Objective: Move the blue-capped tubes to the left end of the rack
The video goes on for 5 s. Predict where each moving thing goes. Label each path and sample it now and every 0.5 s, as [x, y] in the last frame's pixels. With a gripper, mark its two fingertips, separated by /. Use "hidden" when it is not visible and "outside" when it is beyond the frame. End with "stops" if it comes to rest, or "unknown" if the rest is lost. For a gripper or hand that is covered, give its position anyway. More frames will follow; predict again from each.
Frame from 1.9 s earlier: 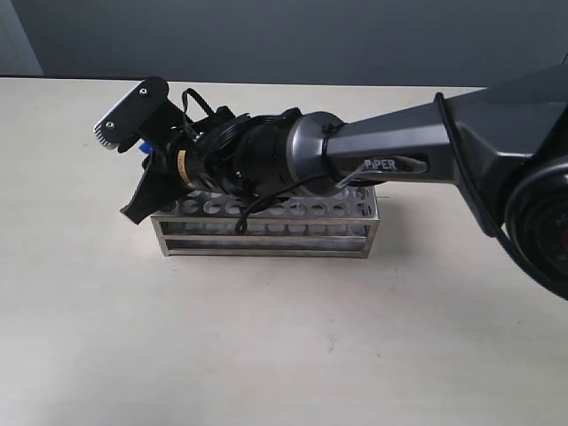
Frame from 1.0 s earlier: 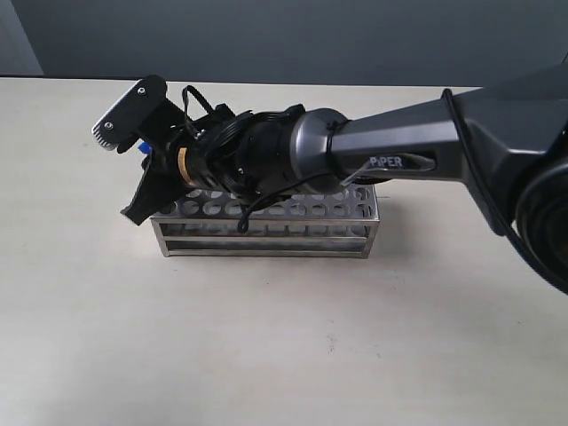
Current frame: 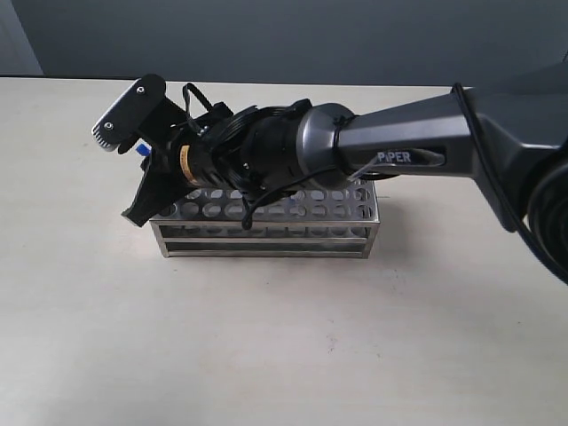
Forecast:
blue-capped clear tube: [166, 176] [165, 176] [156, 170] [116, 139] [127, 130] [151, 128] [164, 109] [181, 74] [177, 117] [172, 135] [171, 145]
robot's right gripper: [138, 173]/[147, 163] [133, 171]/[142, 160] [128, 168]/[136, 158] [75, 127]/[85, 116] [85, 91]/[100, 85] [130, 115]/[144, 109] [147, 128]/[160, 122] [190, 51]/[198, 37] [152, 66]/[165, 57] [151, 91]/[165, 86] [152, 117]/[164, 111]

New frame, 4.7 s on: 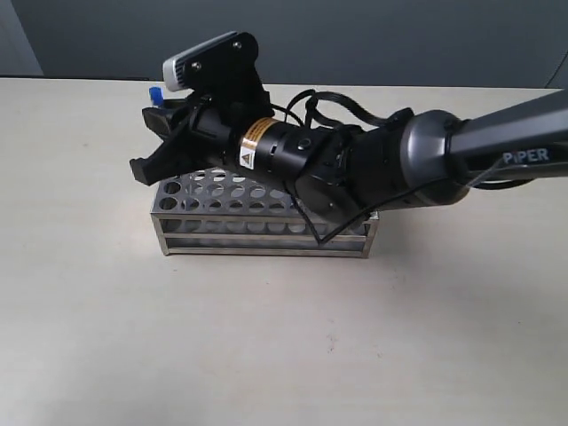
blue-capped clear tube: [170, 143] [171, 146] [172, 155] [174, 172] [177, 168] [179, 171] [179, 170] [177, 166] [177, 165] [178, 167] [177, 174]
robot's right gripper: [149, 112]/[162, 106] [157, 116]/[170, 111] [158, 136]/[169, 130] [161, 144]/[172, 138] [166, 135]/[177, 130] [165, 145]/[176, 140] [161, 144]/[172, 138] [157, 141]/[168, 136] [158, 141]/[169, 137] [173, 141]/[185, 138] [161, 164]/[172, 157]

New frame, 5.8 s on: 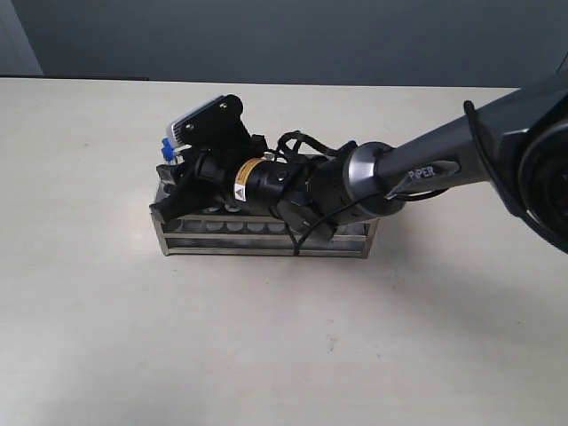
robot's right gripper: [161, 176]/[187, 160] [177, 170]/[204, 153] [219, 145]/[247, 126] [327, 99]/[360, 77] [340, 186]/[372, 171] [311, 204]/[319, 198] [240, 142]/[241, 142] [261, 170]/[261, 170] [279, 128]/[279, 128] [282, 168]/[301, 153] [287, 181]/[304, 166]

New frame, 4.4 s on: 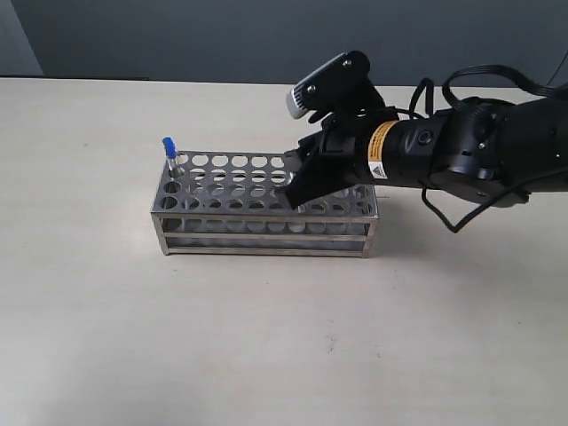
blue-capped clear tube: [292, 192] [292, 192] [293, 190] [294, 190] [294, 159] [287, 131] [208, 128] [177, 161] [177, 188] [181, 197] [180, 198]
robot's right gripper: [283, 161]/[302, 147] [284, 186]/[301, 171] [290, 165]/[308, 151] [288, 166]/[302, 154] [284, 143]/[294, 135] [276, 93]/[287, 84] [188, 83]/[201, 76] [152, 125]/[163, 118] [163, 163]/[173, 156] [167, 174]/[178, 166] [164, 161]/[193, 141]

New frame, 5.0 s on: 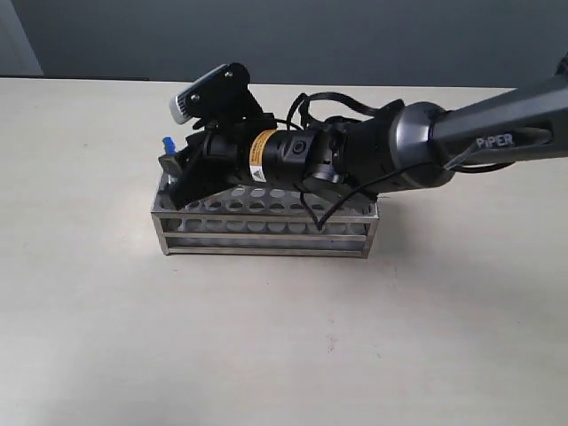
blue-capped clear tube: hidden hidden [351, 180] [351, 180] [351, 180] [351, 180] [354, 178] [351, 161] [359, 125] [272, 132] [185, 139]
robot's right gripper: [164, 161]/[193, 141] [222, 104]/[246, 90] [345, 149]/[368, 137] [344, 174]/[361, 161] [346, 160]/[364, 147] [346, 167]/[364, 154] [348, 151]/[366, 140] [344, 132]/[353, 126] [351, 88]/[362, 83] [239, 97]/[250, 91] [158, 101]/[169, 94]

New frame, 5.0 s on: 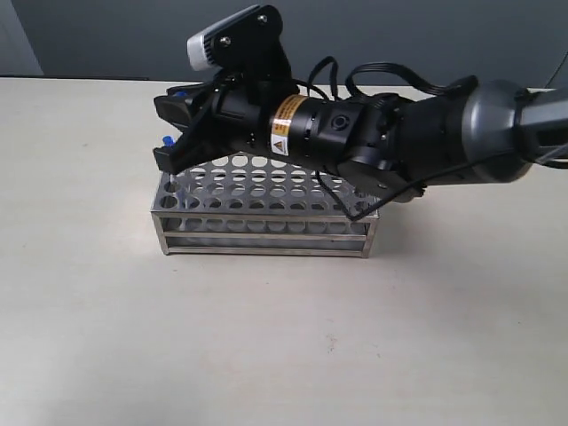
blue-capped clear tube: [185, 139] [178, 148] [171, 157] [168, 162] [168, 175] [171, 197] [174, 209] stops
robot's right gripper: [158, 101]/[169, 94] [147, 130]/[157, 124] [142, 130]/[152, 124] [149, 132]/[159, 126] [139, 150]/[149, 143] [150, 179]/[159, 172] [138, 177]/[172, 157] [163, 6]/outside outside outside outside

